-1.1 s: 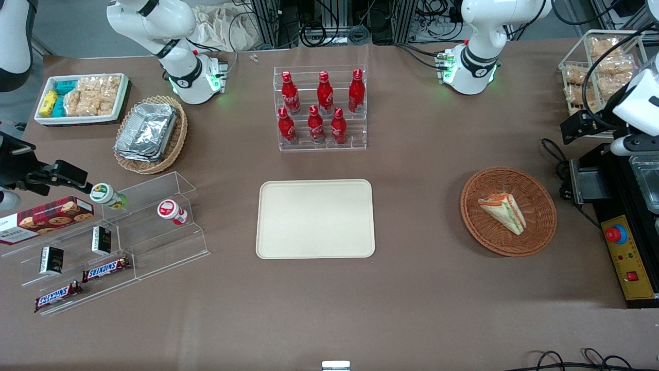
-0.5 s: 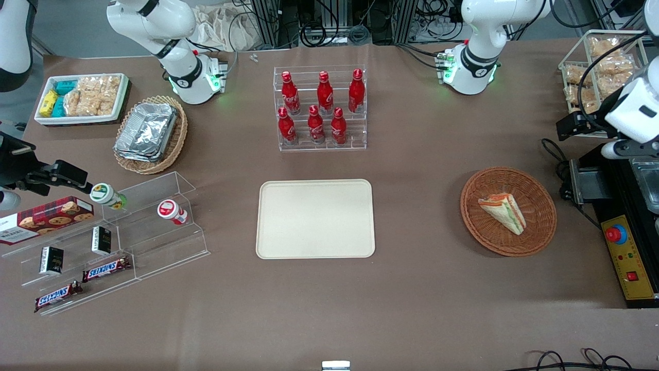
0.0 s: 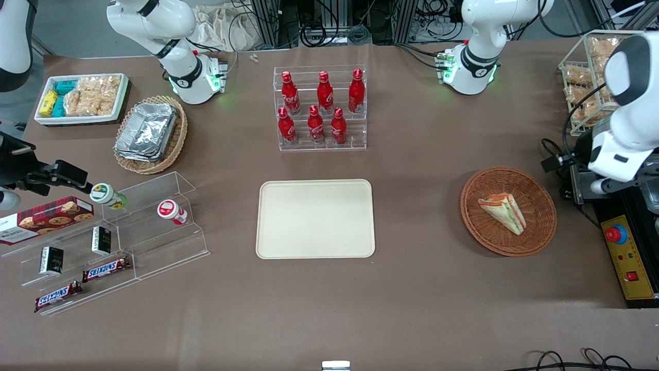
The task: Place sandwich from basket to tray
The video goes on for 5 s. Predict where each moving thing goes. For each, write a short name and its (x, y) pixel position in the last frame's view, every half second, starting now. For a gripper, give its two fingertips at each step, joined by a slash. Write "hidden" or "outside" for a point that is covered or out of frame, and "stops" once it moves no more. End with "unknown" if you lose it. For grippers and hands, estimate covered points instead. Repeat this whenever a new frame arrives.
wrapped triangular sandwich: (504, 211) (504, 211) (504, 211) (504, 211) (504, 211) (511, 204) (516, 188) (486, 177) (420, 182) hidden hidden
gripper: (545, 170)/(578, 158) (522, 207)/(544, 188) (503, 223)/(519, 202) (500, 219)/(516, 199) (503, 220)/(516, 202) (510, 214)/(515, 207) (531, 190)/(535, 185) (494, 180)/(499, 177) (415, 177)/(420, 175) (373, 192)/(378, 191) (358, 208)/(362, 208)

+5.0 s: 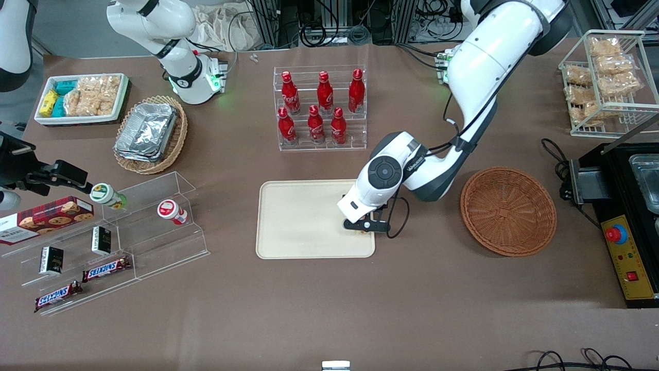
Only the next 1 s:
gripper: (358, 208)/(362, 208) (352, 210)/(366, 211) (364, 209)/(394, 209)

